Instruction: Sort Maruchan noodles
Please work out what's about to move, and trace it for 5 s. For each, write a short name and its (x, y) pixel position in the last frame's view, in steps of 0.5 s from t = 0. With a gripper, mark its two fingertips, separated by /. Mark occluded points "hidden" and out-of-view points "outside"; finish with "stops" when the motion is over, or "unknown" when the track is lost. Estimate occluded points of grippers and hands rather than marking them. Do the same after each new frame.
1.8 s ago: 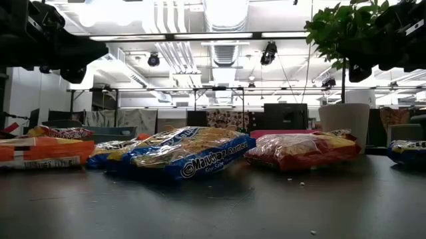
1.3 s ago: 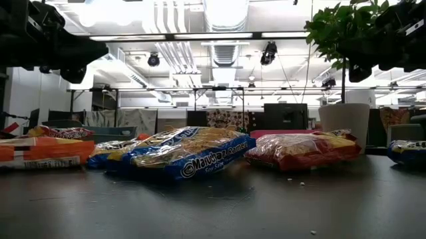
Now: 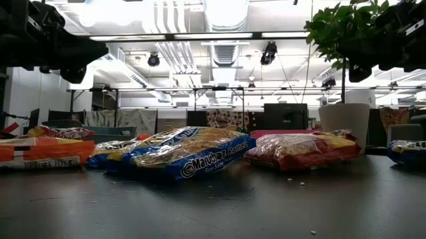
left gripper: (109, 50)/(105, 45) (109, 50)/(105, 45) (107, 38)/(103, 32) (104, 25)/(101, 20) (99, 12)/(95, 10) (95, 0)/(90, 0) (154, 2)/(149, 0) (187, 47)/(188, 43) (192, 101)/(193, 98) (187, 124)/(188, 119) (184, 142)/(186, 135)
right gripper: (336, 49)/(339, 44) (336, 49)/(339, 44) (336, 49)/(339, 44) (333, 47)/(337, 42) (320, 38)/(323, 33) (307, 29)/(310, 25) (267, 59)/(269, 55) (250, 87)/(250, 84) (246, 122)/(252, 119) (247, 129)/(254, 127) (247, 136)/(256, 134)

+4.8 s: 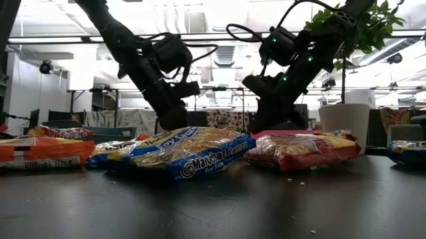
orange ramen packet: hidden hidden hidden (232, 138) (234, 127) (238, 109) (243, 91) (238, 89) (227, 97) (241, 92) (282, 106)
left gripper: (184, 137)/(186, 131) (184, 147)/(188, 140) (186, 149)/(190, 143) (186, 149)/(190, 143) (181, 129)/(184, 124) (171, 96)/(174, 92) (162, 63)/(163, 60) (158, 50)/(159, 47) stops
right gripper: (248, 133)/(256, 132) (244, 138)/(254, 136) (232, 137)/(246, 138) (221, 132)/(240, 137) (221, 119)/(239, 123) (229, 99)/(241, 100) (238, 80)/(243, 77) (235, 77)/(238, 73) (224, 85)/(228, 82) (237, 83)/(240, 80) (274, 98)/(278, 94)

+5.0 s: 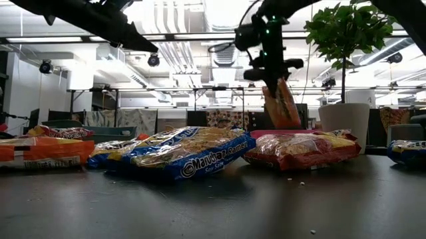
orange ramen packet: (282, 106) (289, 112) (288, 112) (289, 118) (291, 121) (294, 124) (296, 126) (299, 127) stops
right gripper: (274, 98)/(278, 94) (280, 106)/(283, 102) (281, 108)/(284, 104) (282, 112)/(285, 108) (285, 114)/(288, 110) (289, 118)/(292, 114) (292, 119)/(296, 114) (294, 117)/(300, 109) (287, 113)/(294, 106) (269, 107)/(273, 103) (255, 87)/(257, 84)

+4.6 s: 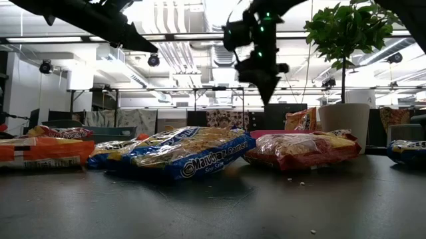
blue ramen packet: (121, 153) (121, 153) (121, 153) (121, 153) (121, 153) (121, 153) (121, 153) (121, 153) (130, 140) (154, 109) (176, 94)
left gripper: (157, 52)/(158, 49) (161, 60)/(162, 56) (162, 68)/(164, 64) (155, 78)/(157, 73) (136, 101)/(139, 96) (118, 130)/(122, 126) (126, 145)/(130, 139) (127, 148)/(131, 143) (132, 136)/(135, 131) (149, 106)/(153, 102) (172, 93)/(174, 89)
right gripper: (265, 106)/(268, 102) (253, 83)/(255, 79) (245, 64)/(245, 61) (250, 64)/(249, 61) (251, 61)/(250, 58) (253, 59)/(252, 56) (254, 61)/(253, 58) (256, 64)/(255, 62) (256, 64)/(255, 62) (255, 63)/(255, 61) (252, 55)/(254, 56)

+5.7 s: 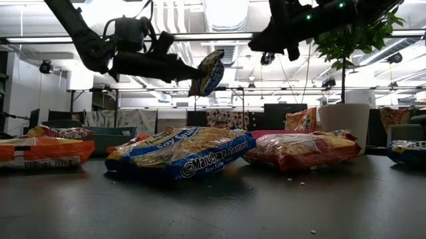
blue ramen packet: (207, 74) (206, 76) (206, 75) (206, 71) (211, 73) (214, 80) (219, 101) (222, 120) (222, 127) (224, 129) (225, 129)
left gripper: (205, 75)/(203, 72) (204, 77)/(202, 73) (204, 74)/(202, 71) (204, 67)/(202, 64) (198, 66)/(198, 63) (181, 59)/(185, 53) (174, 57)/(177, 51) (169, 56)/(173, 50) stops
right gripper: (248, 44)/(252, 50) (225, 50)/(235, 59) (207, 60)/(220, 66) (204, 62)/(211, 65) (210, 65)/(215, 67) (214, 73)/(219, 73) (217, 90)/(222, 90) (220, 108)/(225, 107) (220, 115)/(226, 114) (217, 116)/(229, 114) (216, 105)/(229, 103)

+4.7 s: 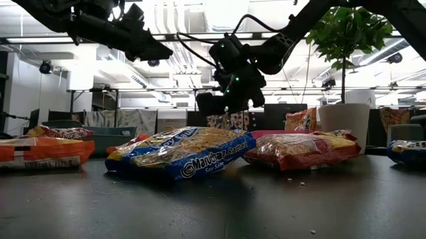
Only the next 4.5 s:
left gripper: (169, 57)/(173, 52) (169, 60)/(173, 54) (172, 72)/(176, 66) (170, 90)/(173, 84) (164, 107)/(167, 102) (158, 123)/(160, 120) (131, 127)/(134, 125) (83, 116)/(88, 115) (88, 125)/(81, 121) (85, 139)/(72, 133)
right gripper: (216, 116)/(230, 114) (214, 97)/(224, 96) (219, 94)/(226, 94) (228, 82)/(234, 83) (235, 58)/(239, 60) (242, 34)/(244, 37) (242, 39)/(244, 42) stops

